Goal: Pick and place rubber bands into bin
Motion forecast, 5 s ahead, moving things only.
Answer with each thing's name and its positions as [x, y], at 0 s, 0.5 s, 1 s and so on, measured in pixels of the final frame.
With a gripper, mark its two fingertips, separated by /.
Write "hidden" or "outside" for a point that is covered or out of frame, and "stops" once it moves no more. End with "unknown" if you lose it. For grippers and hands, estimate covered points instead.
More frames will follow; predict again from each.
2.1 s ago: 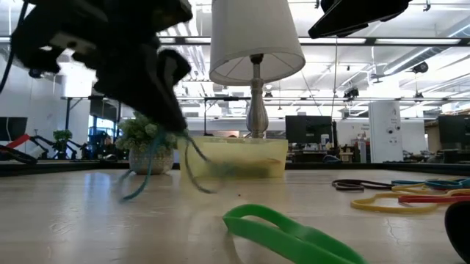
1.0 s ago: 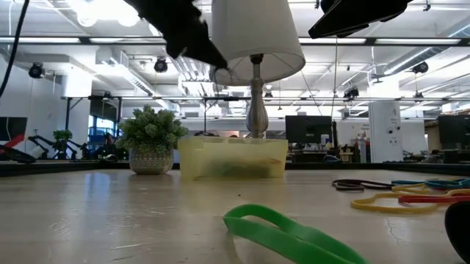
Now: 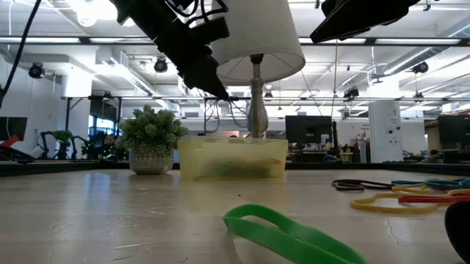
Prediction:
teal rubber band: [226, 116] [226, 148] [226, 170] stops
thin black rubber band: [363, 185] [363, 185] [363, 185] [363, 185] [362, 184] [357, 180] [352, 169] [320, 124] [278, 105] [252, 104] [248, 131]
robot's left gripper: [224, 90]/[224, 90] [223, 87]/[225, 89] [214, 39]/[212, 40] outside outside outside outside outside outside outside outside
robot's right gripper: [318, 37]/[313, 40] [323, 47]/[319, 50] [358, 111]/[353, 111] [354, 143]/[350, 143] [358, 184]/[351, 180] [357, 194]/[353, 192] [355, 183]/[355, 183] [303, 110]/[303, 110] [260, 68]/[260, 68] [255, 96]/[255, 96] [250, 128]/[250, 127]

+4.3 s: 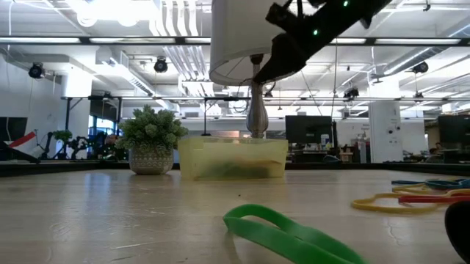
thin black rubber band: [253, 93] [250, 120] [246, 148] [243, 169] [243, 169] [243, 169] hidden [243, 169] stops
green rubber band: [292, 237] [292, 237] [292, 237] [292, 237] [292, 237] [292, 237] [292, 237] [288, 236] [245, 200] [227, 177] [218, 160]
robot's left gripper: outside outside outside outside [223, 90]/[197, 90] [267, 142]/[254, 142] [267, 161]/[256, 162] [253, 204]/[243, 209] [247, 180]/[247, 180] [233, 62]/[233, 62] [226, 90]/[226, 90]
robot's right gripper: [255, 82]/[255, 82] [251, 121]/[251, 121] [249, 129]/[251, 127] [273, 81]/[270, 83] [336, 25]/[324, 35] [366, 38]/[354, 46] [368, 55]/[357, 61] [364, 47]/[354, 52] [363, 47]/[355, 52] [365, 52]/[358, 56] [366, 56]/[359, 60]

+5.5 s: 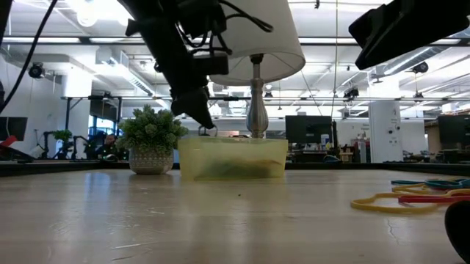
green rubber band: [208, 142] [214, 172] stops
yellow rubber band: [424, 187] [424, 187] [424, 187] [424, 187] [425, 187] [417, 179] [402, 166] [298, 111] [275, 122] [251, 133] [253, 152]
robot's left gripper: [208, 120]/[208, 120] [210, 114]/[210, 118] [195, 46]/[193, 45] outside [167, 14]/[160, 11] [168, 13]/[161, 9] stops
robot's right gripper: [366, 64]/[360, 67] [362, 66]/[356, 68] [388, 120]/[381, 122] [408, 177]/[401, 176] [411, 186]/[404, 184] [419, 209]/[414, 207] [383, 155]/[383, 155] [281, 58]/[281, 58] [240, 58]/[240, 58] [249, 101]/[249, 101] [249, 123]/[249, 123]

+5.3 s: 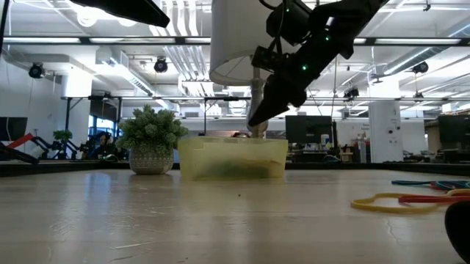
robot's left gripper: [166, 10]/[159, 6] [167, 15]/[160, 10] [201, 9]/[194, 6] [306, 14]/[300, 11] [314, 14]/[290, 3] [254, 85]/[235, 84] [197, 112]/[181, 113] [180, 128]/[165, 130] [177, 129]/[162, 131] [177, 130]/[161, 131] [174, 120]/[158, 121]
robot's right gripper: [250, 124]/[250, 124] [254, 123]/[253, 122] [317, 97]/[308, 102] [430, 69]/[410, 76] outside outside outside outside outside outside outside

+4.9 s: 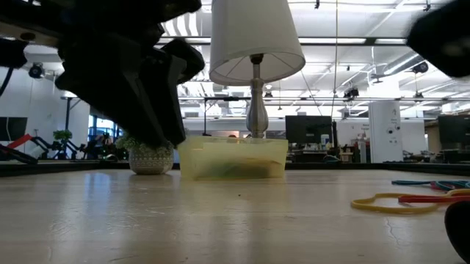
wide black rubber band: [460, 231] [460, 231] [460, 231] [460, 231] [460, 231] [460, 231] [460, 231] [460, 231] [460, 231] [457, 230] [451, 222]
robot's left gripper: [176, 127]/[160, 128] [138, 76]/[124, 74] [112, 39]/[98, 38] [102, 64]/[89, 64] [106, 59]/[93, 58] [163, 8]/[151, 5] outside [268, 39]/[253, 43] [172, 70]/[160, 71] [161, 69]/[150, 69] [153, 85]/[142, 85]
robot's right gripper: outside [291, 64]/[291, 64] [242, 103]/[242, 103] [231, 118]/[231, 118] [231, 121]/[233, 121] [278, 115]/[275, 117] [352, 86]/[336, 89] [426, 60]/[385, 73] outside/[414, 124] outside/[444, 210] outside/[428, 206]

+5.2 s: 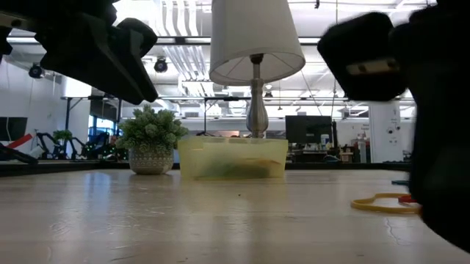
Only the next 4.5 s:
wide black rubber band: [449, 219] [267, 91] [255, 113] [245, 136] [246, 159] [247, 168] stops
robot's left gripper: [152, 86]/[141, 87] [153, 86]/[142, 86] [150, 88]/[139, 89] [150, 88]/[139, 89] [149, 88]/[138, 89] [142, 95]/[130, 95] [145, 91]/[133, 92] [147, 88]/[136, 87] stops
robot's right gripper: [426, 196]/[421, 195] [259, 86]/[259, 86] [245, 115]/[245, 115] [248, 130]/[249, 130] [250, 135]/[252, 130] [315, 85]/[312, 85] [420, 131]/[408, 129] [444, 171]/[432, 168] [448, 178]/[438, 176] [452, 188]/[442, 186]

